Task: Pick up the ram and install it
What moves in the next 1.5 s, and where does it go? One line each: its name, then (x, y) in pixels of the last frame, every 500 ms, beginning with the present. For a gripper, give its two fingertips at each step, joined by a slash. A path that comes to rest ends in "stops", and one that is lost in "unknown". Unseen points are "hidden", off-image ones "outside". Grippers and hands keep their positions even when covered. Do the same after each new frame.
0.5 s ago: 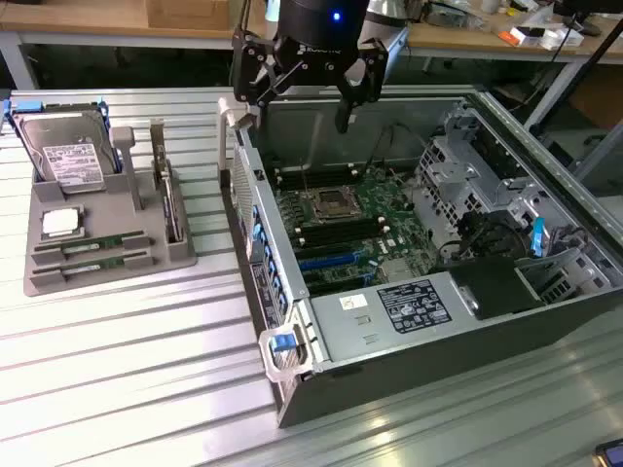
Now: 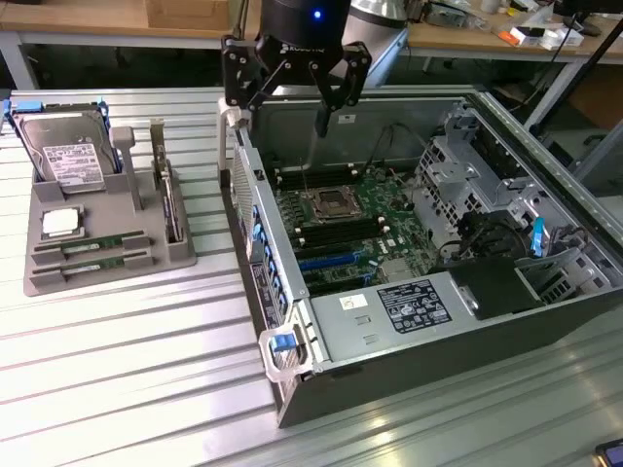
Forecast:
gripper: (318, 133)/(255, 134) (300, 137)/(256, 138) (250, 142)/(241, 142) (204, 144)/(204, 144)

